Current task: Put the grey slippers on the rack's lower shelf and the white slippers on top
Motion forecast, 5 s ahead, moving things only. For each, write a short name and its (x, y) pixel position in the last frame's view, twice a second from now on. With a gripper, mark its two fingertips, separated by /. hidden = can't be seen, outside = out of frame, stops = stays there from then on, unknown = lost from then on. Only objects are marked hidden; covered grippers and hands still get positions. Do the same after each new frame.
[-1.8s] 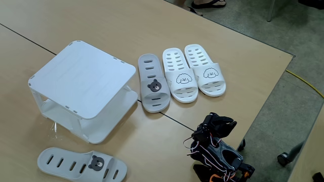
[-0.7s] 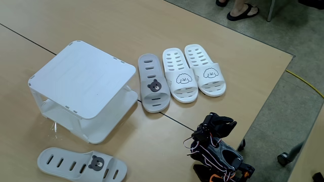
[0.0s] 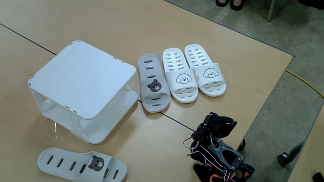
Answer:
grey bear slipper: (82, 165) (82, 165) (82, 165) (82, 165) (82, 165) (82, 165) (83, 166) (84, 167) (108, 146) (114, 128) (91, 118)
gripper: (236, 120)/(236, 120) (235, 119)/(235, 119) (160, 88)/(160, 88) (131, 151)/(131, 151) (104, 160)/(104, 167) (104, 162)/(106, 168) (87, 163)/(89, 171) (90, 161)/(90, 161) (129, 133)/(129, 133) (122, 113)/(122, 114) (95, 108)/(95, 108)

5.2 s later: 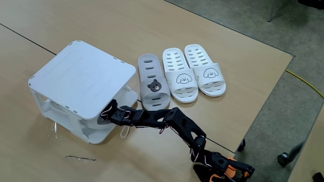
grey bear slipper: (153, 83) (153, 83) (153, 83) (153, 83) (153, 83) (153, 83) (157, 81) (161, 80) (165, 78) (154, 92) (138, 107)
gripper: (87, 99)/(87, 99) (81, 108)/(81, 114) (92, 112)/(93, 119) (116, 115)/(116, 117) (146, 118)/(146, 118) (161, 91)/(160, 96) (154, 82)/(151, 88) (152, 75)/(152, 76) (164, 70)/(164, 70) (161, 89)/(161, 89) (137, 116)/(137, 116)

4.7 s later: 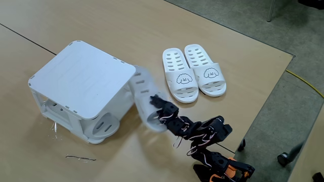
grey bear slipper: (148, 99) (131, 113) (116, 106) (102, 95) (104, 94) stops
white puppy slipper: (180, 75) (180, 75) (180, 75) (180, 75) (180, 75) (180, 75) (180, 75) (180, 75) (180, 74) (183, 58) (171, 50)
gripper: (150, 97)/(150, 97) (137, 115)/(137, 115) (115, 96)/(115, 96) (107, 82)/(107, 86) (125, 87)/(126, 96) (147, 103)/(147, 103) (189, 94)/(188, 95) (186, 80)/(184, 85) (183, 68)/(180, 74) (188, 47)/(188, 47) (193, 20)/(193, 20)

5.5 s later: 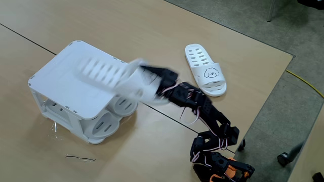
white puppy slipper: (126, 81) (75, 76) (69, 88) stops
white puppy slipper: (206, 70) (206, 70) (206, 70) (206, 70) (206, 70) (206, 70) (206, 70) (206, 70) (206, 70) (207, 59) (201, 43)
gripper: (135, 67)/(135, 68) (85, 63)/(85, 63) (75, 73)/(74, 80) (83, 73)/(84, 82) (109, 76)/(110, 85) (161, 87)/(161, 87) (212, 91)/(212, 91) (223, 78)/(219, 83) (211, 71)/(208, 76) (212, 61)/(212, 61) (216, 28)/(216, 28)

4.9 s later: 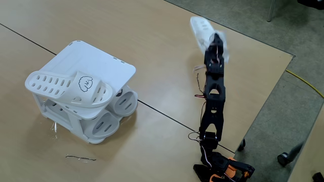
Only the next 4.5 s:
white puppy slipper: (210, 41) (164, 47) (119, 53) (97, 60) (92, 62) (90, 64) stops
gripper: (215, 33)/(215, 34) (184, 21)/(183, 21) (132, 43)/(132, 43) (109, 49)/(109, 49) (103, 53)/(103, 54) (100, 57)/(101, 62) (104, 63)/(105, 71) (118, 66)/(118, 73) (146, 61)/(146, 61) (202, 95)/(202, 95)

